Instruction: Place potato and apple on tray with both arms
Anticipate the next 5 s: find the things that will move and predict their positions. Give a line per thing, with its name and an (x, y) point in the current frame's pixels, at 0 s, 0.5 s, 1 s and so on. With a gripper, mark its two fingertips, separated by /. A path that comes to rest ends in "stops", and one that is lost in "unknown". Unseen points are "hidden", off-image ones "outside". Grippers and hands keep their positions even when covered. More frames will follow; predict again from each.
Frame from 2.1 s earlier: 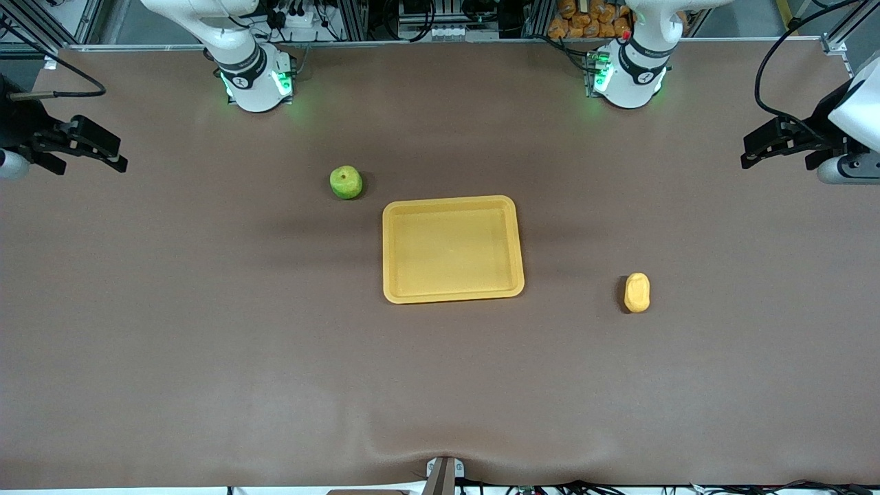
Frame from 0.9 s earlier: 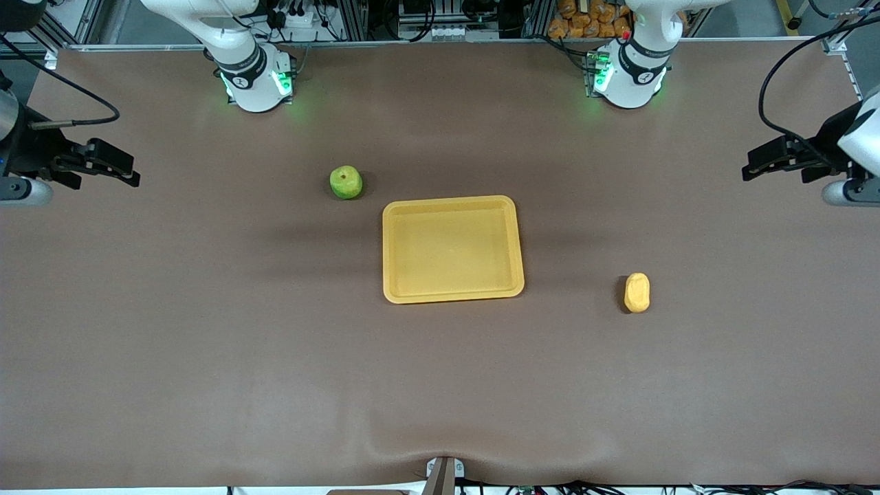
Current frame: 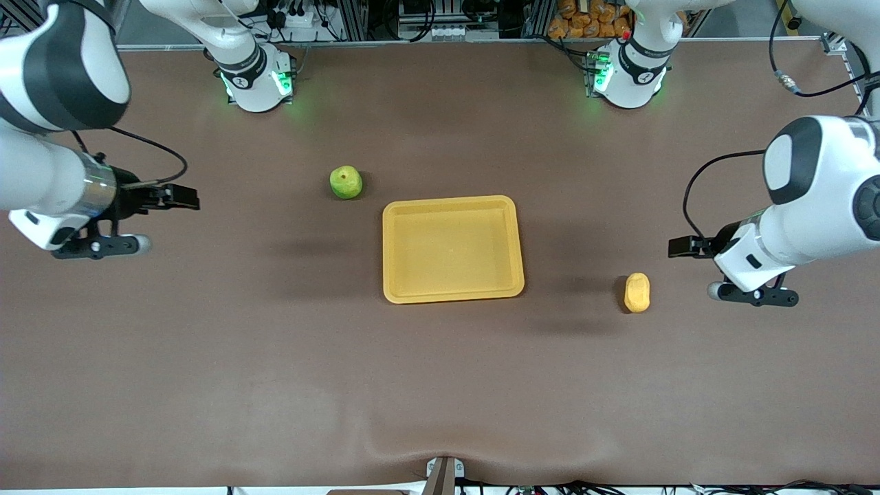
yellow potato: (637, 292) (637, 292) (637, 292) (637, 292) (637, 292) (637, 292) (642, 287) (619, 274) (559, 260) hidden (500, 241)
robot's left gripper: (674, 257)/(719, 261) (658, 269)/(700, 273) (648, 286)/(688, 286) (638, 296)/(676, 296) (622, 297)/(659, 297) (626, 298)/(650, 299) (639, 297)/(662, 298) (620, 283)/(644, 279) (550, 263)/(573, 258) (493, 249)/(516, 243) (484, 247)/(506, 242)
robot's right gripper: (150, 209)/(197, 204) (203, 203)/(248, 203) (236, 200)/(278, 201) (266, 194)/(306, 196) (302, 189)/(340, 191) (313, 184)/(350, 184) (324, 181)/(359, 182) (325, 181)/(360, 181) (329, 183)/(362, 183) (332, 183)/(360, 183) (329, 189)/(359, 190)

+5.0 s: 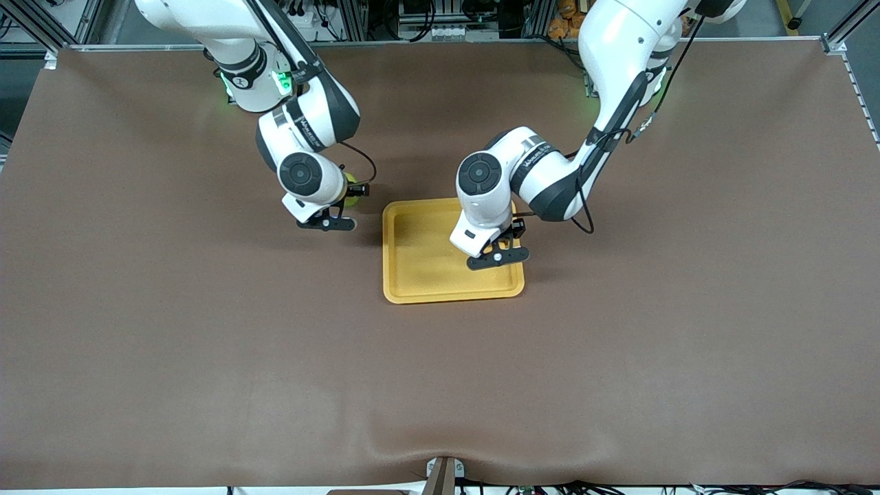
green apple: (344, 190) (334, 197) (339, 208) (354, 219) (377, 233) (395, 241) (407, 242) stops
robot's left gripper: (485, 247)/(507, 243) (485, 247)/(506, 243) (489, 250)/(512, 246) (494, 257)/(532, 248) (584, 296)/(626, 279) (645, 305)/(691, 285) (675, 254)/(726, 237) (715, 206)/(771, 200) (733, 181)/(791, 182) (742, 185)/(802, 186) (747, 172)/(806, 174)
robot's right gripper: (328, 190)/(358, 191) (320, 198)/(351, 200) (318, 207)/(349, 210) (338, 217)/(369, 224) (361, 229)/(392, 237) (379, 238)/(407, 248) (397, 234)/(425, 245) (393, 237)/(427, 251) (375, 244)/(410, 259) (337, 258)/(373, 277) (292, 267)/(327, 291)

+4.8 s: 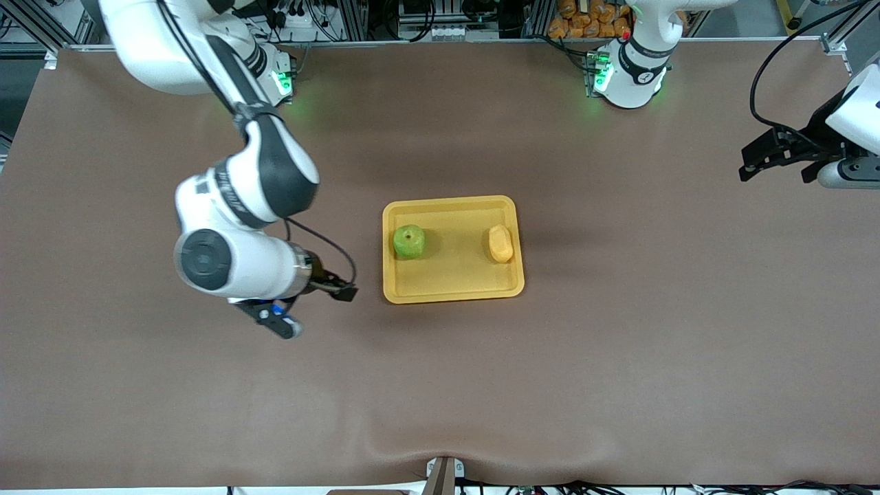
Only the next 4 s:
robot's right gripper: (317, 265)/(353, 287) (268, 267)/(306, 289) (196, 252)/(239, 266) (144, 223)/(196, 229) (97, 188)/(153, 191) (70, 156)/(129, 156) (67, 154)/(124, 154) stops

